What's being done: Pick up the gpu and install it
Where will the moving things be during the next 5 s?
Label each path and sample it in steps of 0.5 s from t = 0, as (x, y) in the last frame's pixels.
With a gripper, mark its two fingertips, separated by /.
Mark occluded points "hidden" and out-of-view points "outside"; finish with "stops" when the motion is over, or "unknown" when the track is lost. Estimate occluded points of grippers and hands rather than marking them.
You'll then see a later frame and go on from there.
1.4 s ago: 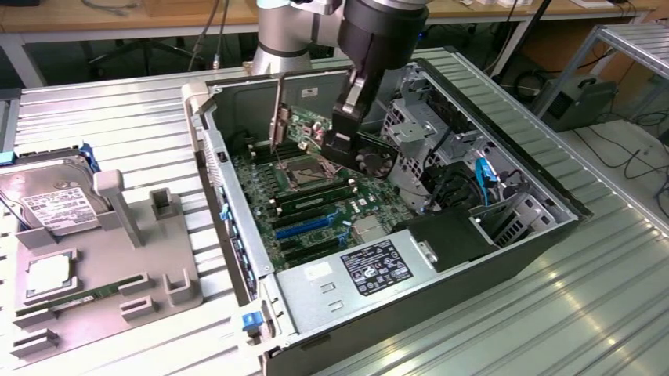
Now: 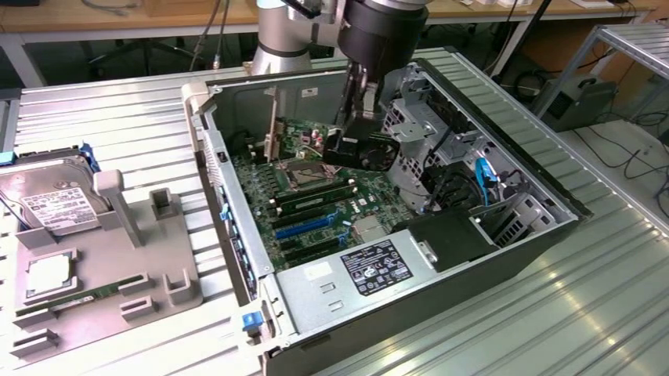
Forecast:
graphics card with black fan: (333, 146) (333, 147) (332, 148) (331, 149) (330, 153) (330, 158) (330, 164) (330, 169) (327, 175) (322, 181) (319, 185)
black robot gripper: (351, 146)/(346, 135) (353, 145)/(347, 134) (355, 143)/(347, 133) (357, 142)/(348, 132) (357, 145)/(348, 135) (357, 151)/(348, 142) (357, 157)/(348, 148) (357, 164)/(348, 154) (352, 170)/(344, 160) (346, 175)/(339, 166) (341, 181)/(334, 171)

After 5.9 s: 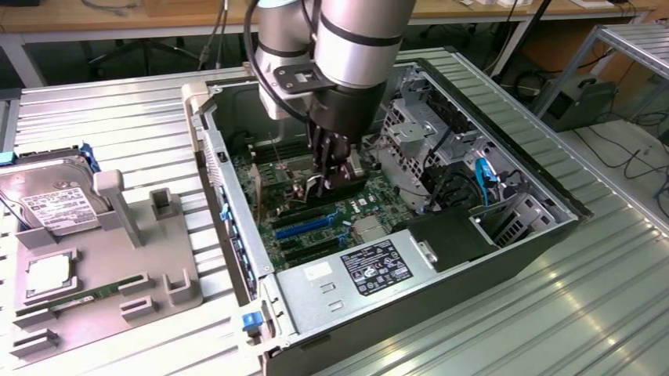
graphics card with black fan: (315, 190) (313, 195) (312, 200) (311, 203) (309, 207) (308, 210) (306, 213) stops
black robot gripper: (334, 187)/(329, 178) (332, 192)/(327, 183) (330, 197)/(325, 188) (328, 202)/(323, 192) (326, 205)/(322, 196) (325, 209)/(320, 199) (323, 212)/(319, 203) stops

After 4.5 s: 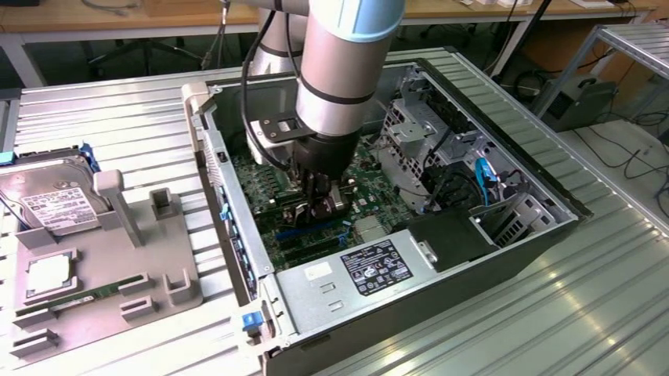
black robot gripper: (321, 216)/(317, 207) (321, 217)/(316, 207) (320, 217)/(316, 208) (320, 217)/(316, 208) (320, 216)/(315, 206) (320, 215)/(315, 203) (320, 214)/(314, 201) (319, 212)/(313, 199) (316, 206)/(311, 194) (313, 200)/(308, 189) (311, 200)/(308, 194)

